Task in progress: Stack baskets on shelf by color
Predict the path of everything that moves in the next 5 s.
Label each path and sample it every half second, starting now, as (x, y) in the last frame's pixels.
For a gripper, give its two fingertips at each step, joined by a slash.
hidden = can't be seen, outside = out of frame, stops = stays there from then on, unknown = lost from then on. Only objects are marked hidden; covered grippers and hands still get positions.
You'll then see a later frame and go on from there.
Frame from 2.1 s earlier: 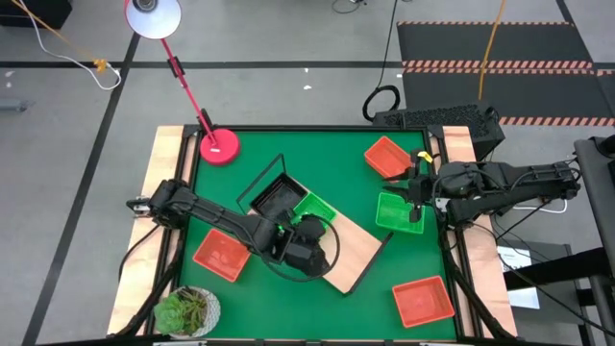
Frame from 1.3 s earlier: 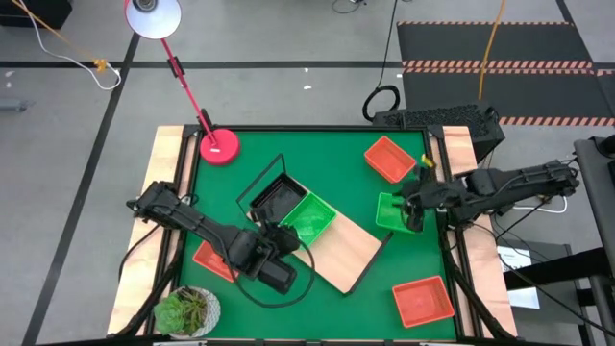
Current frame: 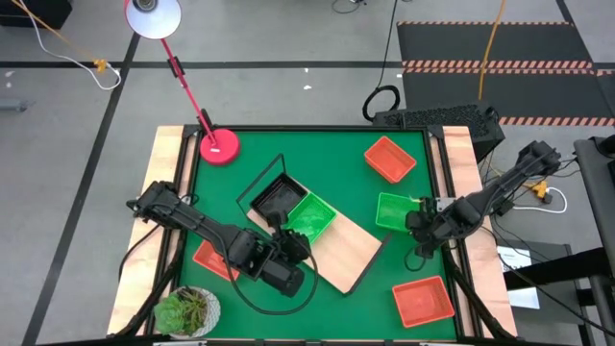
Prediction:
green basket: (400, 213) (397, 211) (378, 194) (346, 196) (325, 210) (311, 217) stops
robot's left gripper: (303, 238)/(304, 245) (304, 238)/(305, 245) (306, 235)/(307, 242) (302, 241)/(303, 248) (294, 252)/(295, 259) (293, 254)/(294, 261) (293, 254)/(294, 261) (293, 254)/(294, 261) (294, 255)/(294, 262) (291, 260)/(293, 267) (262, 287)/(263, 294)
robot's right gripper: (407, 233)/(408, 228) (403, 228)/(404, 228) (387, 212)/(387, 211) (358, 210)/(358, 210) (339, 220)/(339, 220) (328, 224)/(328, 224) (327, 224)/(327, 224) (327, 225)/(326, 223) (327, 226)/(324, 220) (347, 227)/(345, 219) (364, 221)/(362, 212)

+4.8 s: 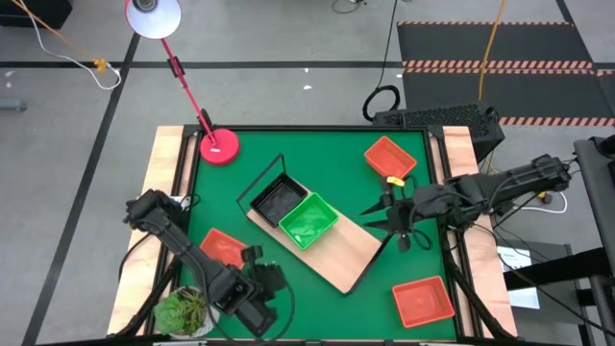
green basket: (308, 222) (308, 222) (308, 222) (308, 222) (308, 222) (308, 222) (308, 222) (307, 222) (302, 219) (296, 215) (296, 215)
green basket: (308, 221) (308, 221) (308, 221) (308, 221) (308, 221) (308, 221) (308, 221) (307, 221) (302, 218) (296, 214) (296, 214)
red basket: (222, 255) (222, 255) (222, 255) (223, 254) (225, 252) (262, 245) (312, 234) (335, 222) (337, 227) (337, 240) (337, 238)
robot's left gripper: (276, 276)/(277, 282) (249, 296)/(249, 303) (236, 278)/(235, 292) (232, 269)/(229, 280) (239, 272)/(239, 273) (278, 261)/(278, 263) (323, 253)/(324, 255) (342, 228)/(342, 229) (350, 234)/(351, 235) (354, 239)/(354, 240) (352, 241)/(353, 243)
robot's right gripper: (362, 222)/(360, 213) (364, 221)/(362, 212) (364, 221)/(362, 212) (365, 221)/(363, 212) (365, 221)/(363, 212) (365, 221)/(362, 212) (365, 221)/(363, 212) (375, 213)/(373, 204) (385, 208)/(383, 199) stops

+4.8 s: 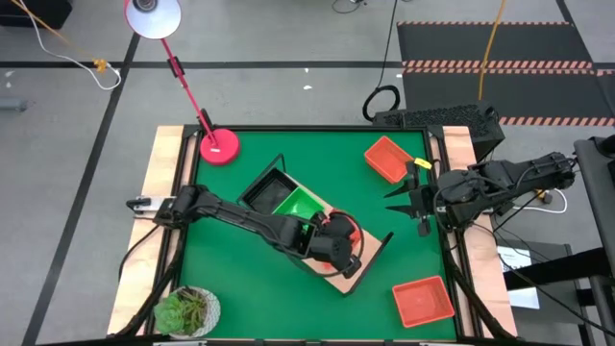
robot's left gripper: (352, 240)/(353, 242) (353, 241)/(356, 245) (356, 235)/(359, 243) (283, 170)/(286, 174) (241, 134)/(242, 135) (229, 151)/(229, 151) (245, 166)/(245, 166) (253, 172)/(253, 172) (255, 180)/(255, 180) (263, 188)/(263, 188) (262, 187)/(262, 187)
robot's right gripper: (385, 208)/(383, 199) (385, 208)/(383, 199) (380, 210)/(378, 201) (361, 208)/(361, 199) stops

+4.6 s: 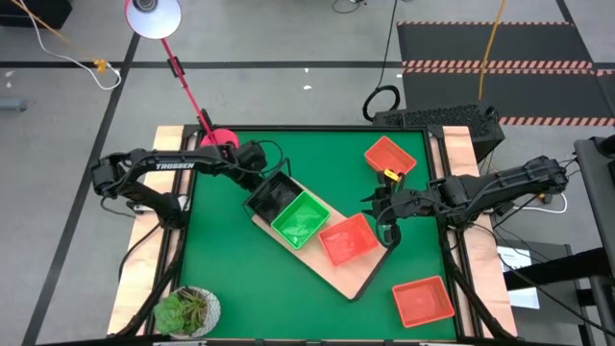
wooden shelf with black handles: (320, 235) (320, 235) (322, 237) (324, 239) (326, 241) (328, 242) stops
black basket: (275, 198) (276, 199) (277, 201) (279, 203) (280, 205) (284, 209) (288, 212) (291, 215) stops
green basket: (300, 220) (301, 221) (303, 224) (305, 226) (307, 228) (311, 232) (315, 235) (318, 237) stops
green basket: (300, 219) (301, 220) (303, 223) (305, 225) (307, 228) (311, 231) (315, 235) (318, 236) stops
red basket: (348, 239) (348, 239) (350, 241) (352, 242) (354, 244) (357, 246) (360, 248) (363, 249) stops
robot's left gripper: (264, 190)/(264, 190) (260, 185)/(260, 185) (259, 177)/(259, 177) (263, 191)/(263, 191) (264, 189)/(264, 189) (266, 199)/(266, 199) (272, 206)/(272, 206) (273, 209)/(273, 209) (274, 211)/(274, 211) (264, 193)/(264, 193) (259, 187)/(259, 187)
robot's right gripper: (361, 208)/(360, 200) (361, 209)/(360, 200) (362, 209)/(361, 200) (361, 209)/(361, 200) (361, 208)/(360, 200) (361, 209)/(360, 200) (361, 208)/(360, 200) (360, 208)/(360, 200) (359, 208)/(359, 200) (358, 211)/(358, 202) (355, 236)/(353, 228)

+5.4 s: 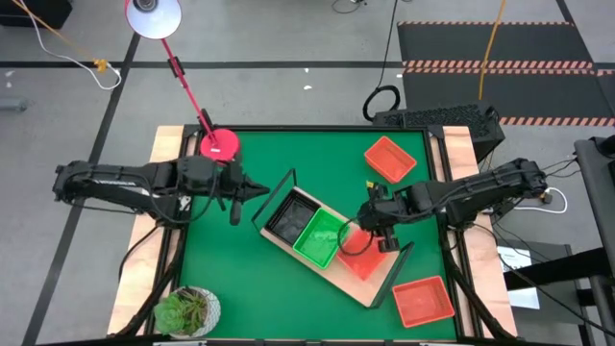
red basket: (390, 160) (390, 160) (390, 160) (390, 160) (390, 160) (390, 160) (390, 160) (390, 160) (388, 162) (387, 163) (372, 194)
robot's right gripper: (367, 227)/(365, 218) (372, 225)/(373, 214) (372, 230)/(373, 222) (369, 230)/(370, 222) (369, 228)/(369, 221) (376, 184)/(378, 177) (383, 178)/(386, 171) (383, 172)/(387, 167) (381, 170)/(384, 165) (383, 173)/(383, 173) (381, 193)/(381, 193)

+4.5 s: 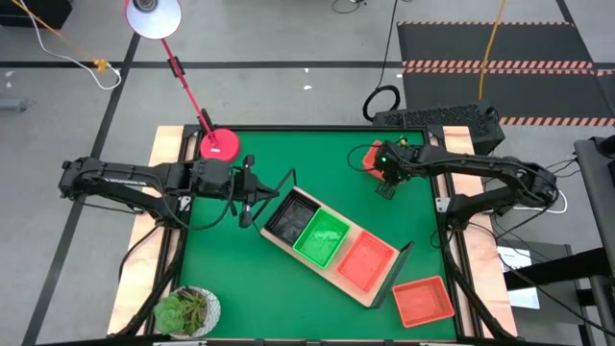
red basket: (387, 163) (372, 194) (362, 218) (361, 234) (360, 249) (358, 247) (357, 250) (357, 250) (361, 255) stops
robot's left gripper: (280, 195)/(280, 195) (280, 196)/(280, 196) (284, 196)/(284, 196) (293, 195)/(292, 198) stops
robot's right gripper: (383, 173)/(383, 173) (381, 193)/(381, 193) (375, 215)/(375, 215) (381, 240)/(381, 240) (374, 249)/(374, 249) (374, 250)/(374, 249) (376, 251)/(376, 251) (378, 255)/(376, 251) (384, 257)/(382, 248) (389, 265)/(387, 254) (420, 328)/(416, 317)

